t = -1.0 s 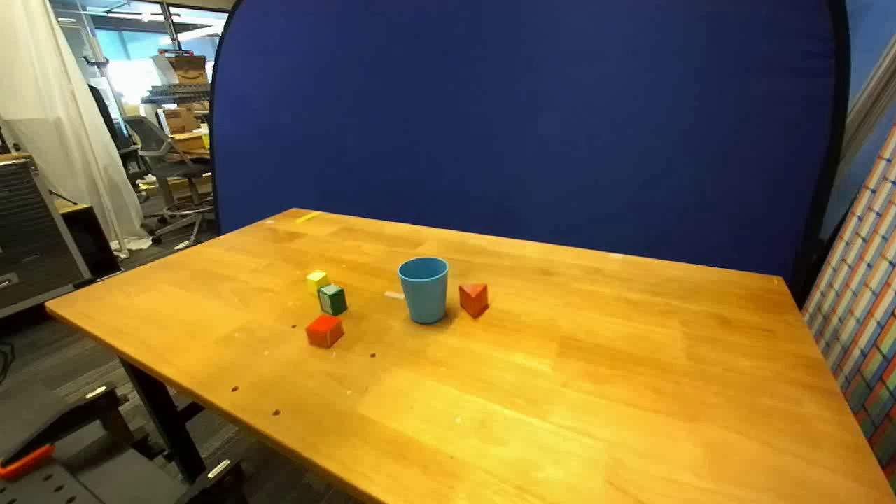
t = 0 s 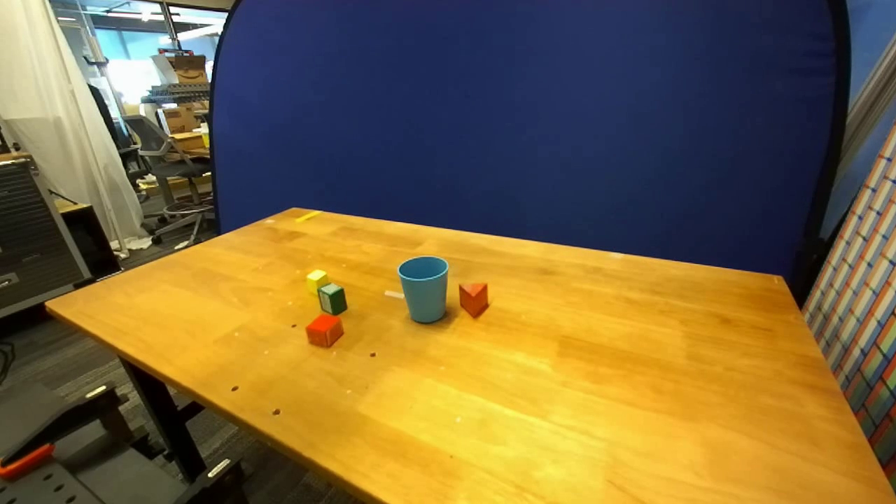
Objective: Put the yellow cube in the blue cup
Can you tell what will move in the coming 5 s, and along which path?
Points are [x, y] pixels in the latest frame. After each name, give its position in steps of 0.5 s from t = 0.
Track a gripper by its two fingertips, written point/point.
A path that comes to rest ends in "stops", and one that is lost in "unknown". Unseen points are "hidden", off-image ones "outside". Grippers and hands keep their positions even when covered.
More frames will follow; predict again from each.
yellow cube: [318, 283] [318, 283] [318, 283] [318, 283] [318, 283] [319, 281] [322, 277] [335, 264] [377, 230] [400, 239] [412, 248]
gripper: outside [281, 19]/[213, 45] [334, 176]/[278, 165] [346, 234]/[299, 217] [355, 280]/[315, 264] [337, 285]/[300, 269] [320, 294]/[303, 286] [336, 279]/[324, 274] [381, 238]/[369, 234] [396, 252]/[385, 247] [414, 257]/[399, 251]

